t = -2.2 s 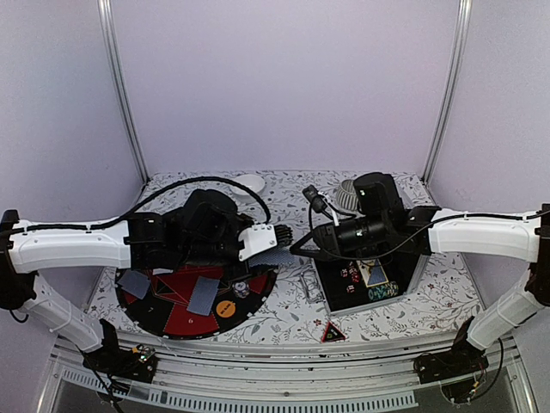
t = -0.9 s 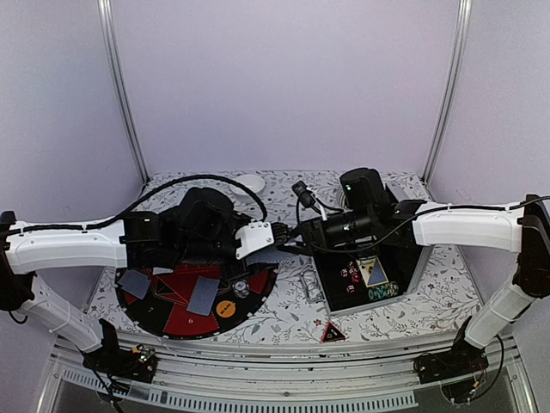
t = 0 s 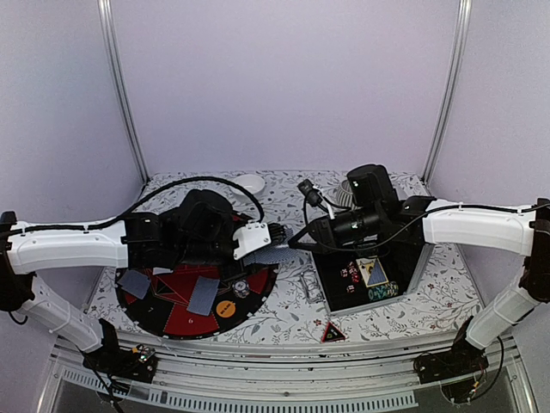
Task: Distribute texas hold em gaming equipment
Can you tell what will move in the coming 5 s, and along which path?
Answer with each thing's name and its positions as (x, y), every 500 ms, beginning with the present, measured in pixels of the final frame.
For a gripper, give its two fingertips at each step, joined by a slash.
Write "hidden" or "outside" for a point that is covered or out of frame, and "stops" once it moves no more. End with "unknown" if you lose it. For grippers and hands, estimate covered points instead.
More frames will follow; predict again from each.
blue-backed card deck: (265, 254) (262, 254) (265, 271) (276, 316) (278, 322) stops
court playing card: (277, 251) (284, 239) (304, 221) (310, 223) (313, 223) (313, 224) (300, 229) (286, 235) (257, 222) (223, 199) hidden
three of diamonds card: (266, 254) (264, 253) (266, 270) (276, 316) (278, 322) stops
robot's left gripper: (258, 240)/(265, 266) (256, 240)/(263, 266) (261, 262)/(266, 287) (271, 307)/(275, 329) (274, 311)/(277, 337) (272, 297)/(277, 333) (252, 212)/(259, 231) (262, 228)/(264, 234) (265, 235)/(265, 235) (200, 212)/(200, 212) (177, 244)/(177, 244)
robot's right gripper: (291, 243)/(292, 243) (299, 236)/(299, 236) (322, 220)/(322, 220) (329, 222)/(329, 222) (331, 222)/(331, 222) (331, 223)/(331, 223) (317, 232)/(317, 232) (301, 235)/(301, 235) (299, 234)/(299, 233) (313, 220)/(327, 198) (312, 227)/(327, 205)

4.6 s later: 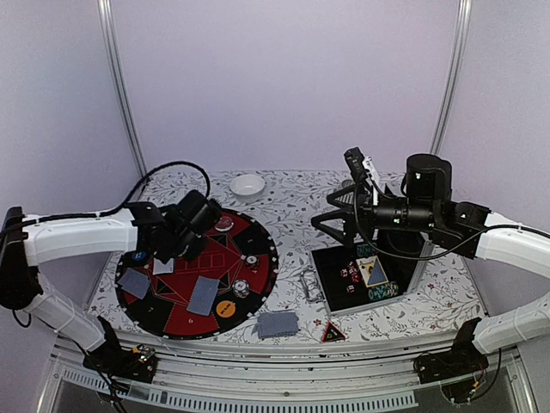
robot's left gripper: (189, 232)/(189, 232) (180, 240)/(180, 240) (186, 262)/(186, 262) (187, 268)/(187, 268) (187, 268)/(187, 268) (186, 270)/(186, 270) (183, 272)/(184, 273) (183, 272)/(184, 273) (176, 282)/(176, 282) (175, 275)/(175, 275) (178, 277)/(178, 279)
robot's right gripper: (313, 221)/(327, 199) (312, 228)/(327, 205) (321, 234)/(333, 208) (322, 234)/(334, 207) (322, 234)/(335, 207) (322, 234)/(335, 208) (321, 236)/(333, 210) stops

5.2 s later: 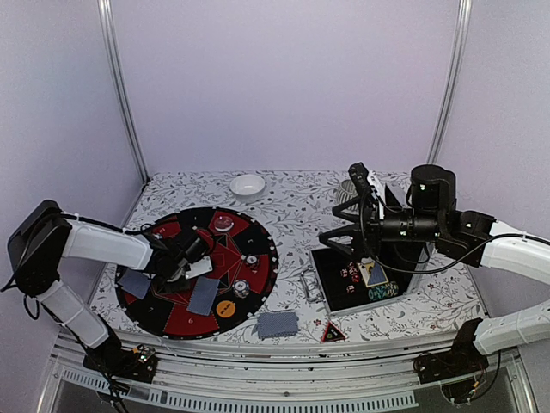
three of diamonds card: (278, 324) (278, 324) (278, 323) (278, 323) (278, 322) (279, 321) (280, 319) (282, 315) (285, 309) (286, 291) (287, 267)
robot's left gripper: (176, 270)/(179, 279) (173, 250)/(181, 271) (236, 257)/(248, 291) (263, 297)/(271, 336) (266, 309)/(272, 344) (264, 312)/(270, 342) (265, 312)/(271, 341) (265, 312)/(271, 342) (266, 292)/(273, 326) (249, 272)/(262, 292) (242, 248)/(252, 263)
robot's right gripper: (321, 238)/(333, 212) (321, 237)/(333, 212) (308, 249)/(320, 239) (292, 304)/(307, 300) (293, 322)/(302, 320) (292, 322)/(296, 322) (294, 316)/(295, 316) (301, 313)/(301, 313) (300, 308)/(301, 308) (302, 292)/(302, 292) (303, 251)/(303, 251)

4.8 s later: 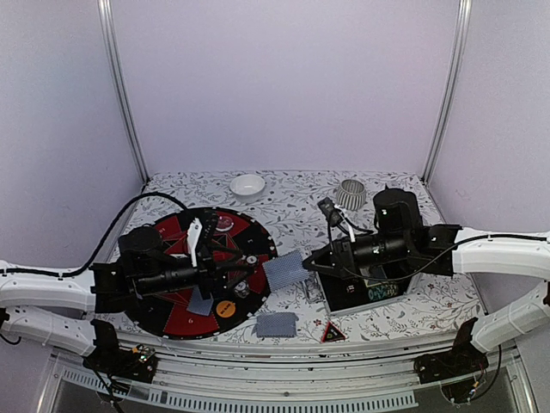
three of diamonds card: (286, 270) (288, 263) (296, 285) (305, 315) hidden hidden hidden hidden (311, 258) (285, 191) (273, 189)
robot's left gripper: (242, 254)/(253, 268) (251, 246)/(259, 259) (263, 253)/(271, 265) (242, 263)/(254, 274) (233, 262)/(246, 272) (229, 258)/(242, 270) (222, 253)/(236, 264) (218, 253)/(232, 264) (222, 240)/(235, 253) (252, 224)/(269, 256) (258, 215)/(270, 233)
robot's right gripper: (304, 264)/(305, 264) (301, 240)/(301, 240) (301, 239)/(302, 239) (298, 297)/(309, 291) (307, 341)/(321, 324) (305, 338)/(319, 320) (305, 330)/(315, 315) (316, 312)/(316, 311) (301, 230)/(302, 230) (288, 204)/(288, 204) (279, 205)/(279, 205)

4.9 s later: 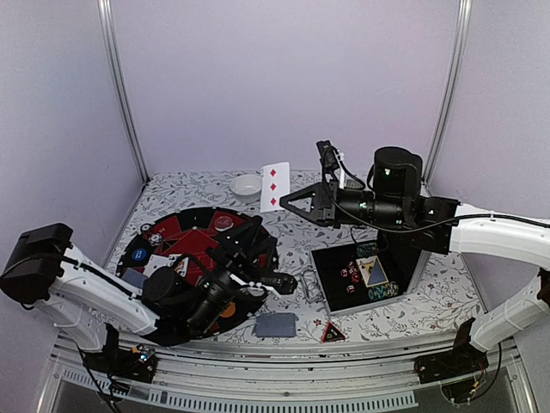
three of diamonds card: (275, 187) (265, 198) (256, 204) hidden hidden hidden (199, 258) (195, 257) stops
robot's left gripper: (260, 218)/(274, 238) (263, 207)/(268, 215) (253, 208)/(253, 208) (201, 252)/(201, 252) (199, 238)/(199, 238) (202, 270)/(202, 270) (198, 269)/(198, 269) (196, 269)/(196, 269) (191, 261)/(194, 274) (186, 240)/(189, 244) (175, 264)/(175, 264)
robot's right gripper: (281, 203)/(281, 203) (271, 214)/(271, 214) (279, 209)/(291, 215) (320, 207)/(338, 209) (324, 216)/(342, 213) (328, 214)/(345, 211) (332, 214)/(349, 210) stops

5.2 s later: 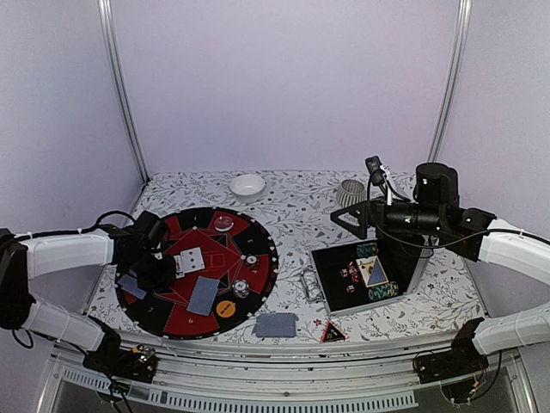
robot's left gripper: (172, 283)/(172, 283) (172, 288)/(172, 288) (163, 278)/(163, 278) (165, 277)/(165, 277) (164, 257)/(164, 257) (146, 262)/(146, 262) (151, 271)/(151, 271) (162, 228)/(176, 225) (260, 275)/(271, 317) (281, 305)/(282, 343) (277, 308)/(278, 337)
robot's right gripper: (332, 216)/(350, 211) (332, 216)/(350, 211) (333, 216)/(350, 210) (334, 213)/(352, 208) (335, 214)/(352, 209) (338, 211)/(356, 206) (338, 212)/(356, 207) (325, 248)/(337, 245) (315, 271)/(329, 269) (315, 277)/(330, 274) (316, 280)/(331, 278)

